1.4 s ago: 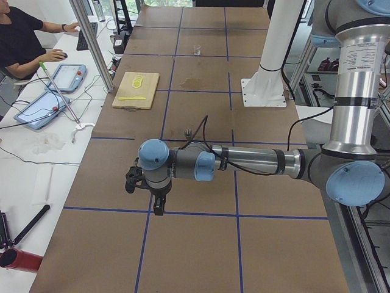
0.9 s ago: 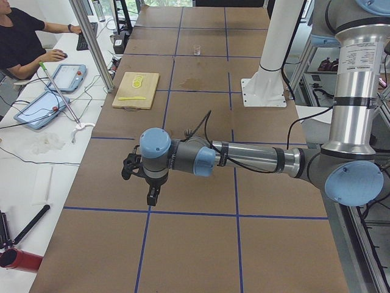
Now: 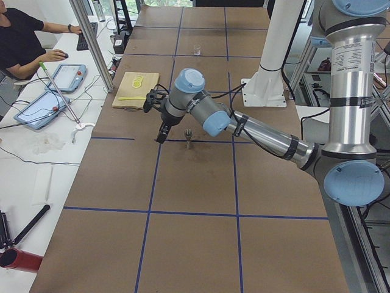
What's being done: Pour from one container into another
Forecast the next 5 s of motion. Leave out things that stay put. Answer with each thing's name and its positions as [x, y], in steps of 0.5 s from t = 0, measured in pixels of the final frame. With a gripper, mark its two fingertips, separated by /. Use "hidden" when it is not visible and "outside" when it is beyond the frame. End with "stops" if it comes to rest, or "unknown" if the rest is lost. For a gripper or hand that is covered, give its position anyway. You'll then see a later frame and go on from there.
steel jigger: [188, 139] [188, 139] [188, 139] [188, 139] [188, 139] [188, 139] [188, 139] [188, 139] [188, 139] [187, 132] [185, 120]
robot's left gripper: [159, 141]/[166, 124] [177, 133]/[180, 116] [196, 133]/[195, 117] [207, 137]/[204, 123] [198, 142]/[195, 129] [193, 146]/[190, 133] [191, 146]/[189, 135] [188, 146]/[187, 138] [187, 146]/[185, 138] [184, 139]/[184, 136] [182, 125]/[182, 122]

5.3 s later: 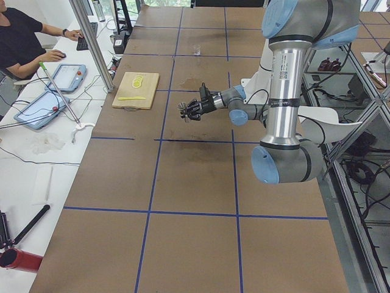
steel jigger: [184, 112] [183, 104] [181, 96] stops
robot's left gripper: [181, 116]/[181, 113] [179, 99]/[179, 96] [178, 96]/[179, 94] [179, 97]/[180, 94] stops
robot's right gripper: [192, 11]/[192, 8] [194, 23]/[194, 19] [196, 36]/[197, 31] [199, 45]/[200, 39] [199, 49]/[199, 43] [199, 53]/[199, 46] [198, 55]/[198, 48] [198, 57]/[198, 50] [197, 57]/[197, 50] [196, 56]/[196, 52] [194, 53]/[194, 49]

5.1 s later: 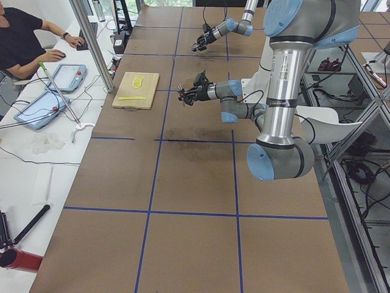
steel jigger: [182, 95] [188, 84] [194, 73] [195, 76] [196, 75] [196, 72] [196, 70] stops
robot's left gripper: [179, 99]/[181, 96] [185, 85]/[186, 82] [192, 76]/[194, 74] [194, 79]/[196, 77] [194, 78]/[196, 76] [194, 73]/[196, 72] stops
robot's right gripper: [194, 52]/[193, 48] [189, 49]/[187, 44] [188, 52]/[185, 47] [190, 50]/[186, 45] [191, 52]/[186, 47] [192, 55]/[187, 49] [193, 56]/[187, 51] [191, 56]/[186, 50] stops

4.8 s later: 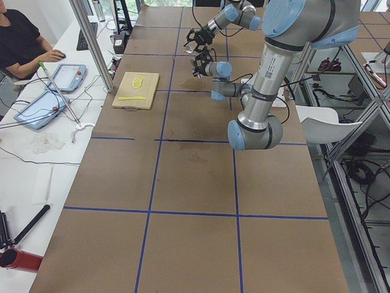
small clear glass: [190, 48] [190, 47] [189, 47] [189, 46] [189, 45] [189, 44] [189, 44] [190, 43] [190, 42] [190, 40] [187, 34]
robot's right gripper: [190, 54]/[185, 48] [190, 54]/[185, 47] [190, 53]/[185, 47] [189, 52]/[185, 45] [188, 50]/[184, 44] [188, 49]/[184, 43] [189, 48]/[184, 42] [189, 48]/[185, 41] [189, 47]/[185, 40] [189, 47]/[185, 39] [187, 41]/[184, 33]

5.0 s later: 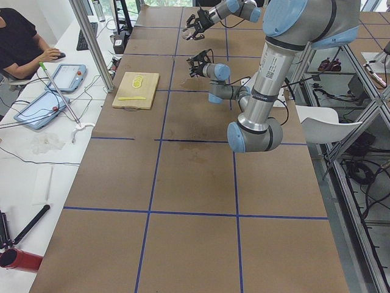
steel jigger: [193, 67] [184, 80] [176, 92] [168, 106] [167, 122] [176, 130] [183, 132] [190, 133] [190, 134] stops
robot's left gripper: [190, 70]/[193, 68] [181, 76]/[184, 74] [172, 92]/[174, 89] [164, 109]/[166, 106] [163, 127]/[163, 124] [171, 134]/[171, 131] [179, 136]/[179, 133] [185, 136]/[185, 133] stops
robot's right gripper: [187, 41]/[184, 33] [186, 38]/[184, 32] [191, 39]/[189, 33] stops

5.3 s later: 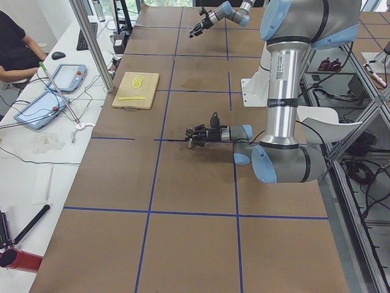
small clear glass: [191, 33] [191, 33] [191, 33] [192, 34] [192, 34] [194, 36] [197, 39] [198, 45] [199, 49] stops
robot's left gripper: [185, 139]/[186, 134] [186, 140]/[186, 133] [187, 143]/[189, 132] [190, 142]/[192, 130] [193, 139]/[196, 126] [197, 143]/[202, 130] [205, 140]/[210, 126] [208, 132]/[214, 119] stops
robot's right gripper: [190, 39]/[190, 36] [190, 39]/[190, 36] [190, 39]/[190, 36] [190, 39]/[190, 36] [190, 39]/[190, 36] [192, 42]/[192, 38] [195, 45]/[195, 42] [196, 50]/[196, 47] [197, 55]/[197, 51] stops

